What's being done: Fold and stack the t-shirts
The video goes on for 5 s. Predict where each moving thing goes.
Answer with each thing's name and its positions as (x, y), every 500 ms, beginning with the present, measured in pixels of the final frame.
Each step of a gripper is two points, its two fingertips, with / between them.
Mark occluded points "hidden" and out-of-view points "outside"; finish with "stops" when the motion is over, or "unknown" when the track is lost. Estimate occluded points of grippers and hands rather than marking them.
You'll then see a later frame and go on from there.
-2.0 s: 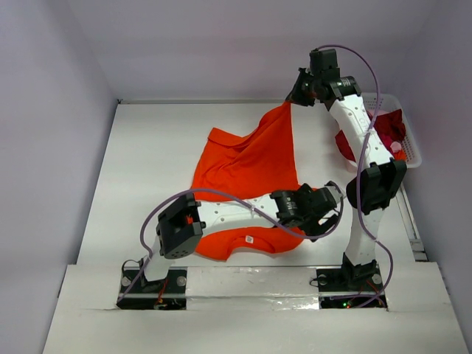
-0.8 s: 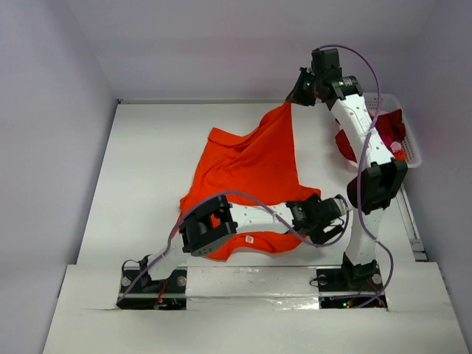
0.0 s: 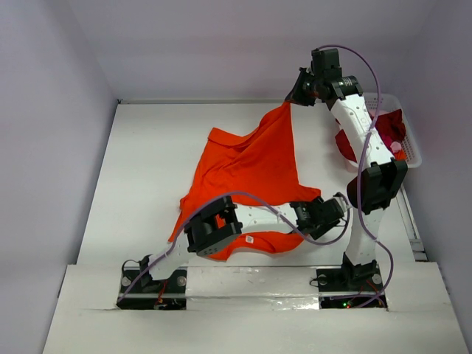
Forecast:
orange t-shirt: (249, 190) (249, 190) (249, 190) (249, 190) (251, 185) (251, 176) (247, 157) (242, 160) (232, 179) (243, 204) (242, 221)
robot's left gripper: (309, 218)/(317, 229) (309, 222)/(314, 227) (310, 221)/(312, 225) (309, 218)/(310, 219) (287, 189)/(289, 191) (254, 156)/(256, 157) (196, 120)/(198, 120) (176, 119)/(178, 118) (133, 135)/(134, 134) (107, 155)/(108, 155) (97, 161)/(98, 162)
robot's right gripper: (287, 99)/(287, 99) (286, 99)/(286, 99) (286, 99)/(286, 99) (286, 99)/(286, 99) (303, 93)/(303, 93) (316, 87)/(316, 87) (330, 79)/(330, 79) (343, 99)/(343, 99) (363, 143)/(363, 143) (401, 172)/(401, 172) (408, 193)/(408, 193)

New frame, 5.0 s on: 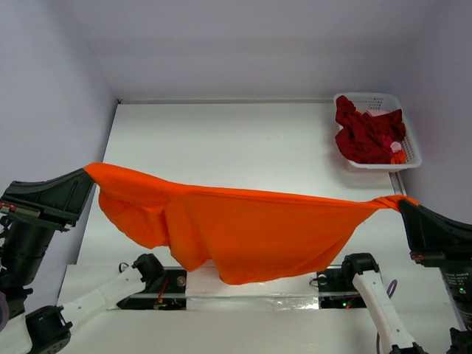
orange t-shirt: (242, 221) (240, 207) (244, 193) (242, 185) (229, 181) (224, 180) stops
robot's left gripper: (97, 161)/(97, 162) (133, 131)/(134, 131) (177, 125)/(179, 124) (180, 116)/(181, 115) (179, 97)/(181, 96) (185, 88)/(187, 87) (189, 101)/(191, 101) (188, 98)/(190, 98) stops
robot's right gripper: (408, 193)/(408, 193) (364, 147)/(364, 147) (340, 127)/(340, 127) (311, 123)/(311, 123) (287, 143)/(287, 143) (263, 169)/(263, 169) (250, 171)/(262, 176) (258, 159)/(271, 162) (261, 185)/(272, 185) (265, 197)/(276, 197) (261, 203)/(272, 202)

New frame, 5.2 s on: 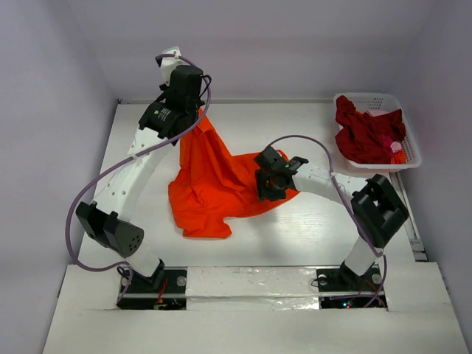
orange t-shirt: (223, 182) (223, 182) (223, 182) (224, 178) (226, 172) (218, 153) (223, 141) (228, 138) (229, 152) (239, 203) (250, 215)
robot's left gripper: (186, 96)/(188, 95) (186, 96)/(188, 95) (185, 96)/(187, 95) (185, 96)/(187, 96) (164, 88)/(166, 87) (135, 85)/(137, 84) (131, 80)/(133, 79) (136, 83)/(137, 82) (127, 112)/(129, 111) (118, 163)/(120, 163) (144, 123)/(145, 122)
robot's right gripper: (260, 200)/(271, 199) (258, 198)/(268, 197) (263, 197)/(266, 197) (263, 191)/(263, 191) (278, 122)/(278, 122) (312, 108)/(312, 108) (320, 91)/(320, 91) (326, 80)/(326, 80) (333, 113)/(333, 113) (380, 182)/(380, 182) (362, 137)/(362, 137)

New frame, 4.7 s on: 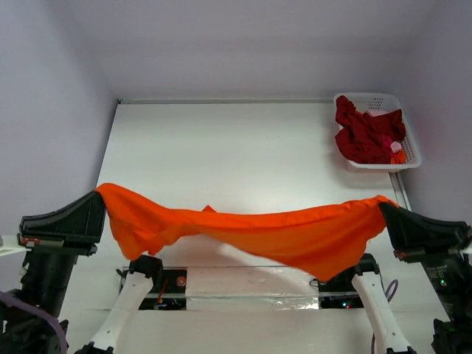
orange t-shirt: (247, 229) (248, 197) (232, 129) (241, 167) (242, 250) (241, 259) (236, 243) (235, 231) (234, 219) (235, 201) (235, 190)
robot's left gripper: (107, 179)/(108, 179) (166, 102)/(167, 101) (158, 80)/(159, 79) (127, 133)/(128, 133) (95, 195)/(96, 196) (100, 201)/(101, 203) (124, 181)/(125, 181) (142, 153)/(143, 153) (151, 133)/(152, 133) (158, 122)/(159, 121) (163, 118)/(164, 117)
robot's right gripper: (387, 194)/(387, 194) (346, 109)/(346, 109) (332, 86)/(332, 86) (361, 147)/(361, 147) (388, 214)/(388, 214) (395, 224)/(395, 224) (371, 199)/(371, 199) (349, 182)/(349, 182) (336, 154)/(336, 154) (324, 135)/(324, 135) (318, 126)/(318, 126)

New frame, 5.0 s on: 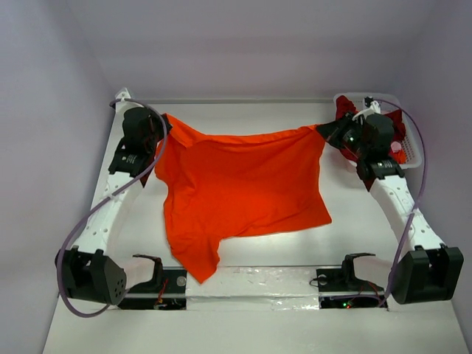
robot's left gripper: (163, 118)/(164, 117) (171, 118)/(172, 117) (172, 117)/(173, 116) (172, 111)/(173, 110) (173, 117)/(174, 117) (173, 117)/(174, 116) (174, 127)/(175, 126) (175, 128)/(176, 127) (176, 134)/(177, 133) (175, 138)/(176, 137) (172, 142)/(173, 141)
robot's right gripper: (318, 126)/(318, 126) (310, 124)/(310, 124) (306, 117)/(306, 117) (301, 116)/(301, 116) (299, 114)/(299, 114) (299, 116)/(299, 116) (298, 123)/(298, 123) (295, 125)/(295, 125) (293, 131)/(293, 131) (295, 141)/(295, 141) (297, 140)/(297, 140)

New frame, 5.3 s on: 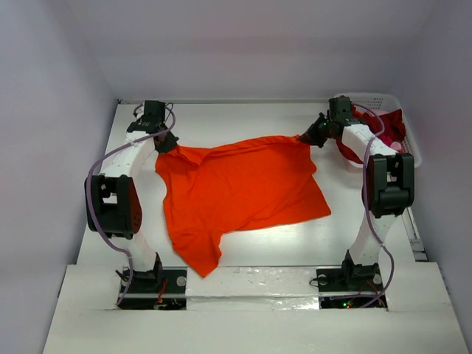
orange t-shirt: (235, 193) (235, 195) (235, 196) (235, 197) (236, 198) (236, 199) stops
robot's left gripper: (172, 148)/(173, 147) (173, 152)/(174, 151) (172, 154)/(173, 153) (170, 162)/(172, 161) (169, 167)/(170, 166) (167, 173)/(169, 172) (168, 177)/(169, 176) (168, 178)/(170, 177) (169, 188)/(170, 187) (169, 193)/(170, 193) (169, 194)/(170, 193)
robot's right gripper: (298, 140)/(298, 140) (300, 143)/(300, 143) (303, 146)/(303, 146) (307, 151)/(307, 151) (311, 154)/(311, 154) (312, 158)/(312, 158) (311, 161)/(311, 161) (310, 161)/(310, 161) (305, 167)/(305, 167) stops

